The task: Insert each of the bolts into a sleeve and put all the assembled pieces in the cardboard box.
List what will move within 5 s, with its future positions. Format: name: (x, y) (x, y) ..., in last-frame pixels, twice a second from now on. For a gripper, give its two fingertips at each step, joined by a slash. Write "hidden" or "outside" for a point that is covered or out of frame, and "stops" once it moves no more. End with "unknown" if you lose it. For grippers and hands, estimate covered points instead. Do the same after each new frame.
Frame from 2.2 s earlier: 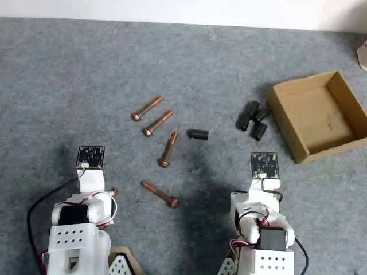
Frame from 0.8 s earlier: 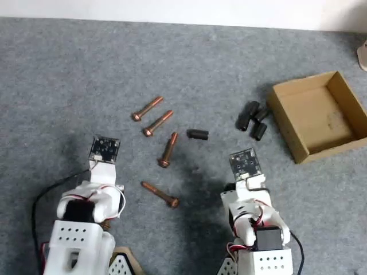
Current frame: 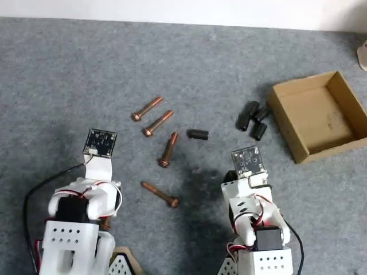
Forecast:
copper bolt: (109, 209) (109, 209) (109, 209) (109, 209) (109, 209) (103, 208) (98, 182) (86, 164) (85, 158) (89, 155) (91, 154)
left gripper: (103, 188)/(109, 190) (103, 194)/(110, 195) (104, 199)/(116, 202) (104, 202)/(117, 205) (104, 206)/(114, 208) (99, 204)/(108, 206) (94, 183)/(102, 179) (83, 167)/(87, 159) (79, 163)/(91, 149) (78, 163)/(102, 140) (79, 160)/(106, 140)

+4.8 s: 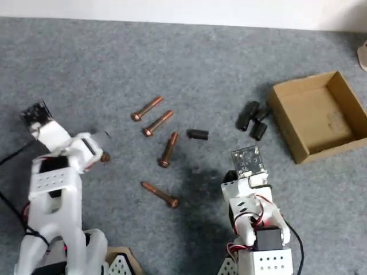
left gripper: (77, 162)/(108, 134) (81, 156)/(104, 148) (84, 150)/(100, 162) (88, 143)/(96, 175) (89, 144)/(98, 174) (91, 144)/(100, 174) (93, 145)/(102, 173) (94, 147)/(103, 172) (94, 149)/(103, 167) (91, 151)/(100, 163) (88, 152)/(97, 158)

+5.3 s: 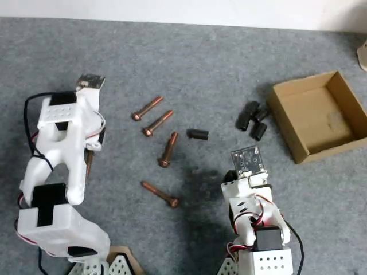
copper bolt: (89, 161) (92, 163) (95, 165) stops
right gripper: (234, 172)/(229, 173) (227, 180)/(222, 182) (220, 188)/(215, 191) (222, 181)/(212, 185) (237, 152)/(215, 158) (244, 137)/(220, 140) (250, 123)/(229, 124) (252, 119)/(233, 117) (252, 120)/(234, 118) (251, 123)/(233, 118) (250, 125)/(234, 121)

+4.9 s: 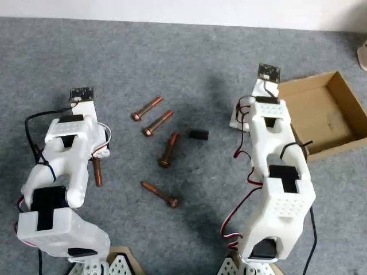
copper bolt: (97, 166) (97, 166) (97, 165) (97, 165) (97, 164) (102, 164) (107, 163) (118, 159) (129, 154) (141, 141) (144, 135)
black sleeve: hidden hidden (246, 120) (252, 108) (261, 92) hidden hidden hidden (246, 149) (233, 157) (220, 159)
left gripper: (91, 156)/(100, 155) (91, 156)/(100, 155) (91, 155)/(100, 154) (91, 155)/(100, 154) (92, 155)/(101, 154) (96, 154)/(105, 152) (100, 154)/(109, 151) (111, 150)/(119, 147) (122, 145)/(130, 142) (135, 132)/(143, 129) (138, 126)/(146, 123)
right gripper: (250, 125)/(233, 122) (251, 121)/(236, 117) (251, 120)/(241, 117) (257, 109)/(246, 107) (265, 92)/(255, 89) (265, 99)/(254, 98) (265, 107)/(254, 106) (259, 130)/(248, 131) (252, 151)/(240, 152) (238, 159)/(226, 161) (226, 161)/(214, 164)

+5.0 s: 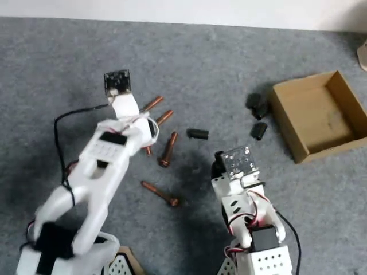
copper bolt: (144, 135) (159, 139) (161, 136) (163, 136) (174, 146) (180, 151) (176, 148) (179, 151) (186, 156) (193, 164) (201, 169)
black sleeve: (220, 159) (211, 162) (196, 167) (191, 170) (190, 171) (190, 171) (190, 171) (192, 170) (196, 167) (199, 166) (203, 166)
left gripper: (138, 126)/(146, 123) (153, 129)/(162, 127) (154, 127)/(162, 123) (153, 127)/(162, 121) (165, 135)/(174, 130) (172, 140)/(181, 135) (167, 137)/(176, 132) (170, 140)/(179, 135) (178, 146)/(188, 141) (186, 154)/(196, 151) (192, 159)/(202, 159)
right gripper: (226, 161)/(214, 164) (217, 163)/(206, 168) (202, 168)/(192, 174) (198, 171)/(187, 177) (197, 171)/(186, 178) (197, 171)/(186, 178) (197, 171)/(186, 178) (199, 170)/(188, 177) (202, 168)/(191, 174) (205, 166)/(194, 172) (209, 164)/(198, 170)

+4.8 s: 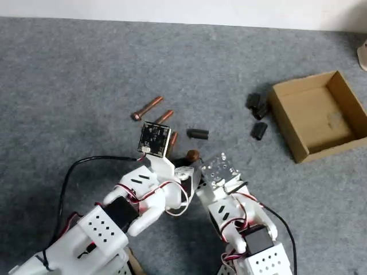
copper bolt: (198, 170) (205, 166) (218, 164) (226, 164) (231, 166) (239, 172) hidden hidden hidden hidden hidden
black sleeve: (200, 167) (208, 164) (217, 162) (224, 162) (230, 163) (238, 168) hidden hidden hidden hidden hidden
left gripper: (190, 160)/(200, 160) (196, 157)/(206, 158) (182, 155)/(210, 157) (176, 156)/(210, 157) (173, 160)/(208, 158) (169, 158)/(204, 155) (166, 153)/(201, 150) stops
right gripper: (206, 166)/(195, 171) (214, 163)/(202, 167) (222, 163)/(211, 166) (229, 163)/(217, 166) (234, 165)/(222, 167) (243, 168)/(231, 170) (269, 154)/(258, 154) (298, 130)/(287, 131) (323, 113)/(312, 115) (336, 108)/(326, 111) (344, 112)/(334, 116)

